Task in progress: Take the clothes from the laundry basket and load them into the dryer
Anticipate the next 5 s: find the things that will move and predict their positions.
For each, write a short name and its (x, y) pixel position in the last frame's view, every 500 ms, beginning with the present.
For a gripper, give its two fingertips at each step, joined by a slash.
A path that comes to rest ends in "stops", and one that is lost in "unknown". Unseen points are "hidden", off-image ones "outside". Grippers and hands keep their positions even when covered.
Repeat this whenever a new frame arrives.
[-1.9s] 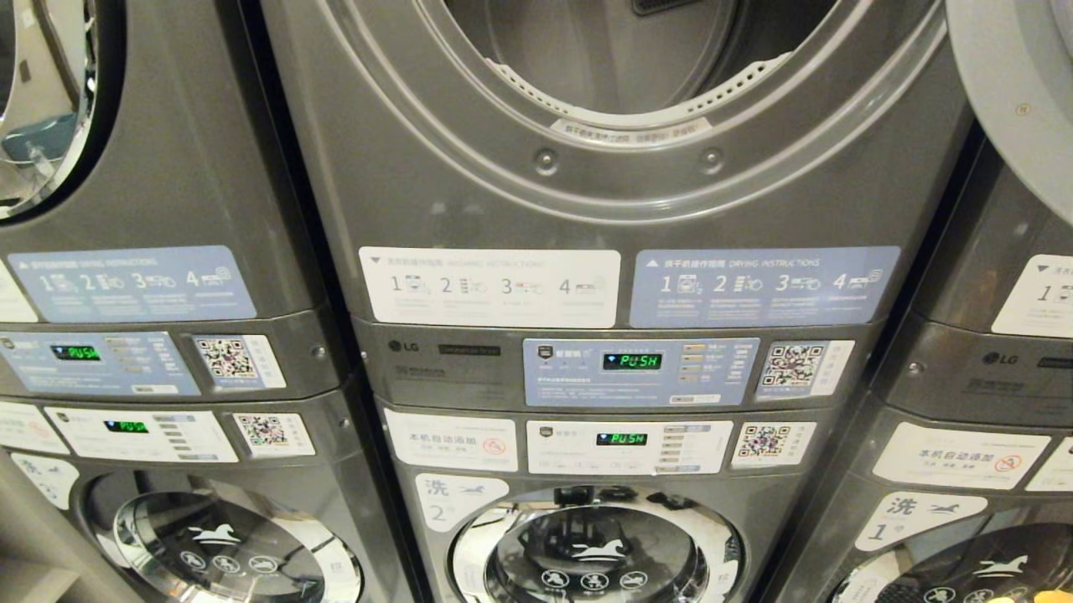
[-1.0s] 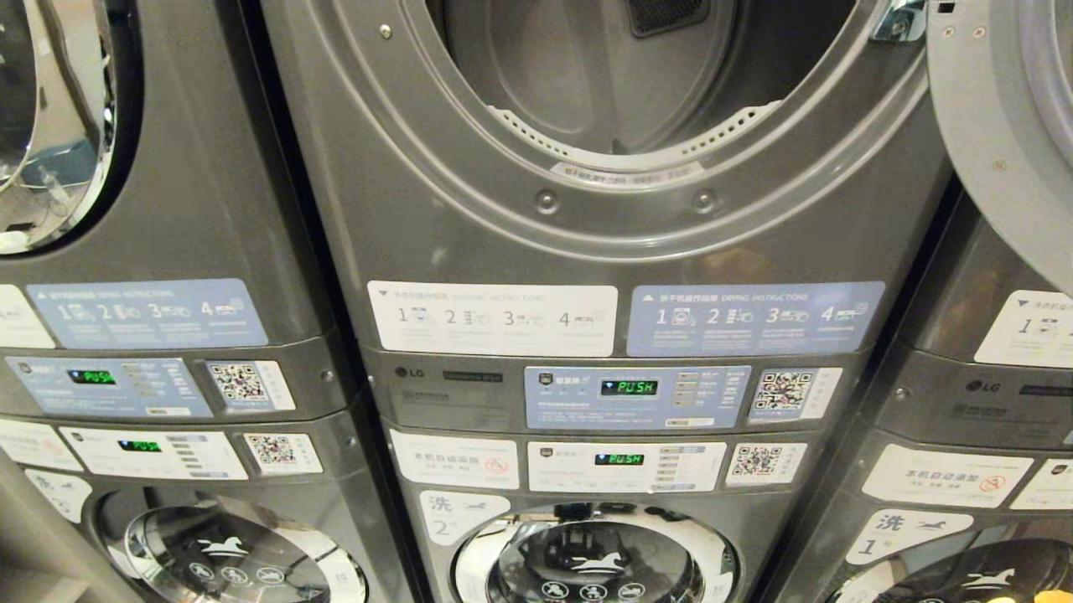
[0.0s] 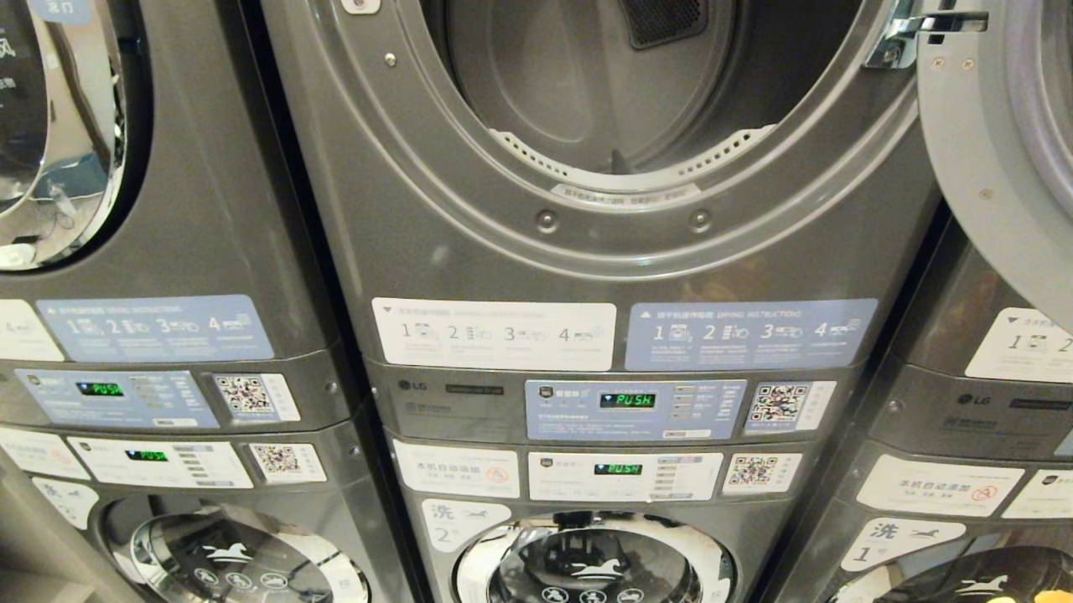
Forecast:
orange garment: hidden hidden hidden hidden (1043, 573) (1013, 319) (776, 90) (666, 59) (668, 111) (675, 147) (669, 162)
right gripper: outside outside outside outside outside outside outside (674, 13)/(691, 10) (675, 51)/(712, 44) outside outside

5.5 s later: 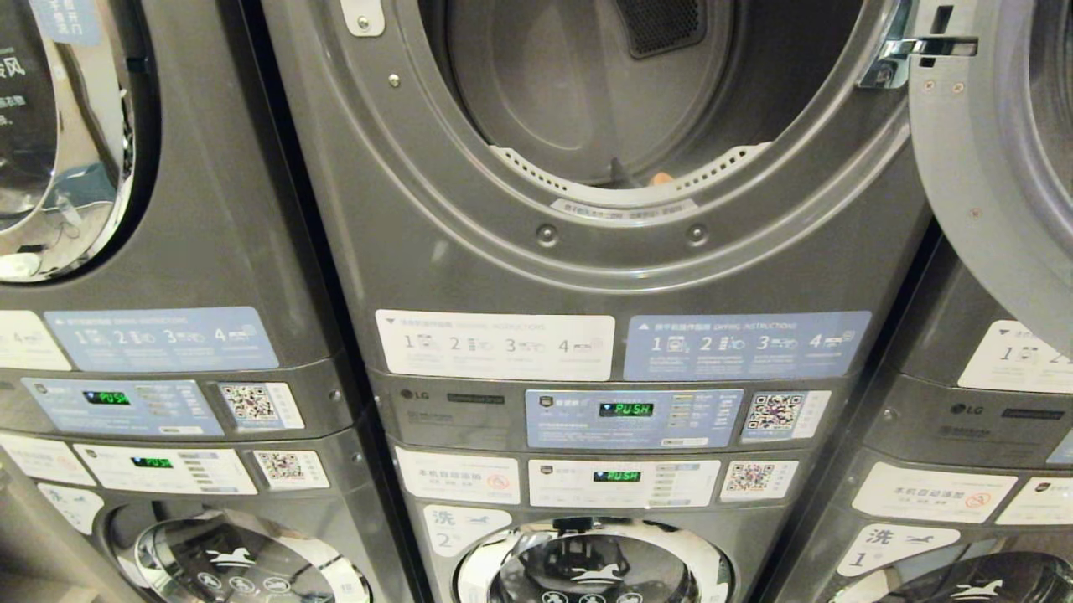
orange garment: (662, 179) (662, 179) (662, 179) (662, 179) (662, 177) (662, 175) (655, 169) (646, 163) hidden hidden hidden
round glass dryer door: (1009, 126) (1009, 126) (1009, 126) (1009, 126) (1009, 126) (1009, 126) (996, 126) (978, 126) (966, 126) (933, 126) (894, 126)

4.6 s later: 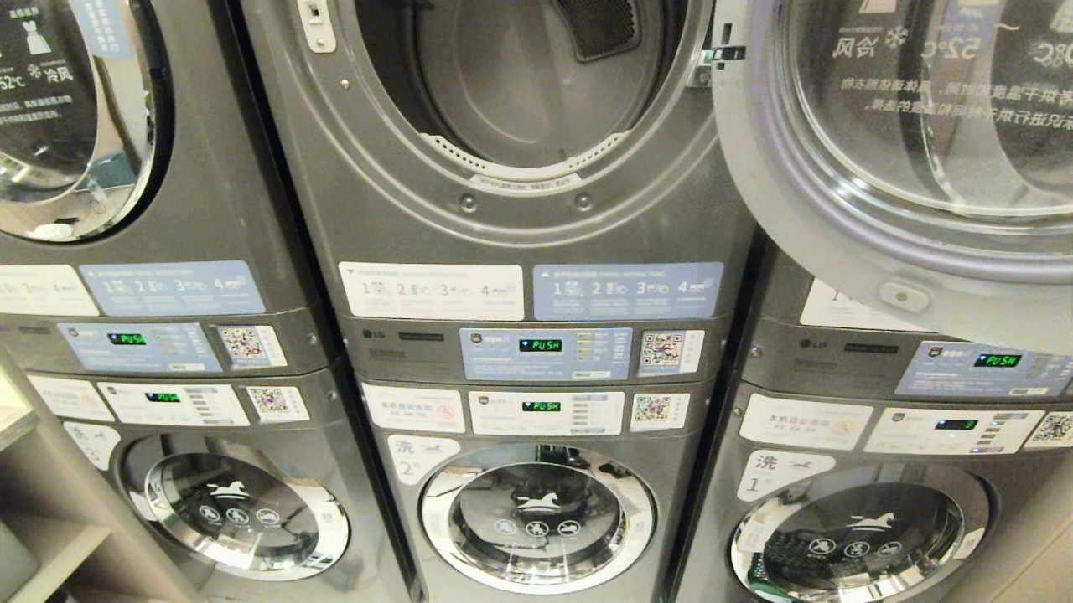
round glass dryer door: (925, 126) (887, 126) (856, 126) (848, 126) (847, 126) (847, 127) (838, 125) (824, 121) (799, 127) (687, 133) (500, 137)

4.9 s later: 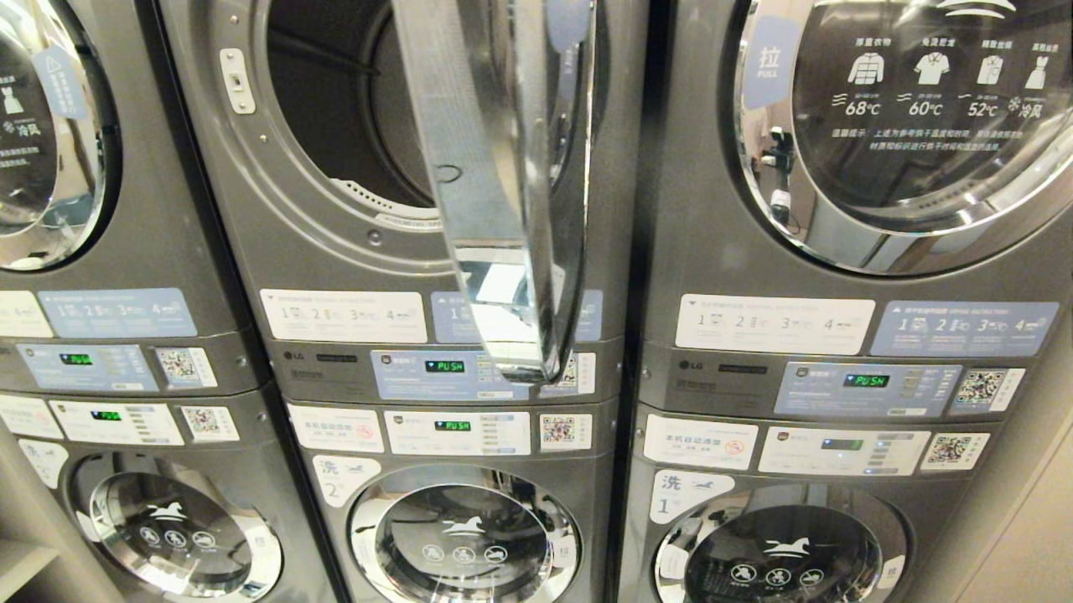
round glass dryer door: (506, 137) (459, 135) (453, 134) (455, 134) (452, 134) (438, 131) (380, 119) (322, 106) (316, 100) (323, 95) (336, 90)

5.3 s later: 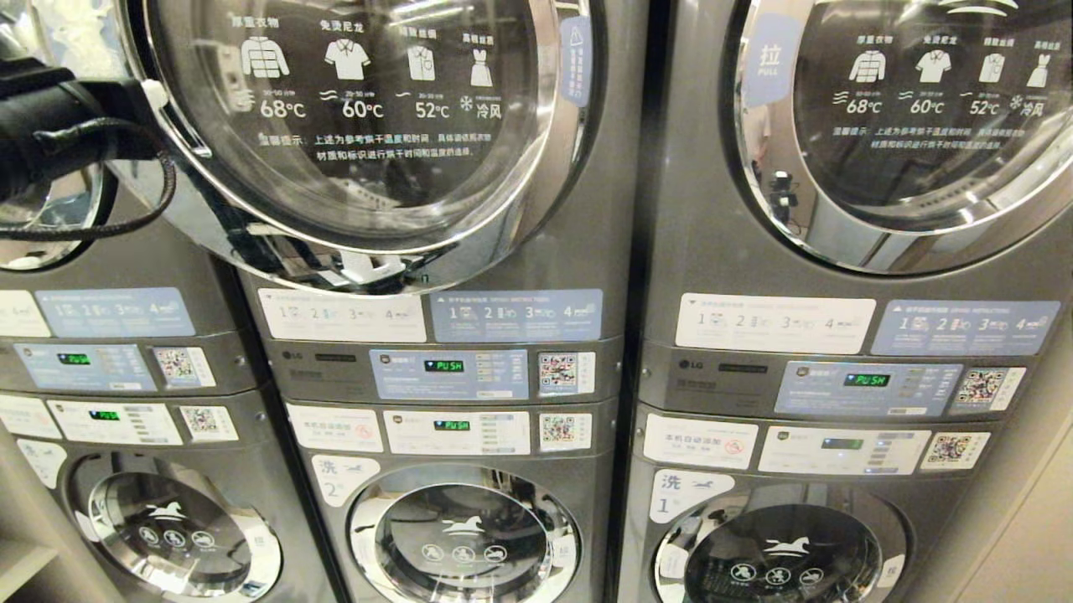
round glass dryer door: (349, 87) (358, 85) (373, 82) (388, 80) (395, 80) stops
left gripper: (156, 85)/(163, 97) (187, 124)/(194, 135) (229, 149)/(235, 158) (268, 166)/(273, 174) (284, 181)/(289, 189) (296, 188)/(301, 197) (308, 195)/(313, 203) (319, 201)/(324, 209) (270, 304)/(276, 314) (216, 413)/(223, 426) (176, 494)/(184, 508)

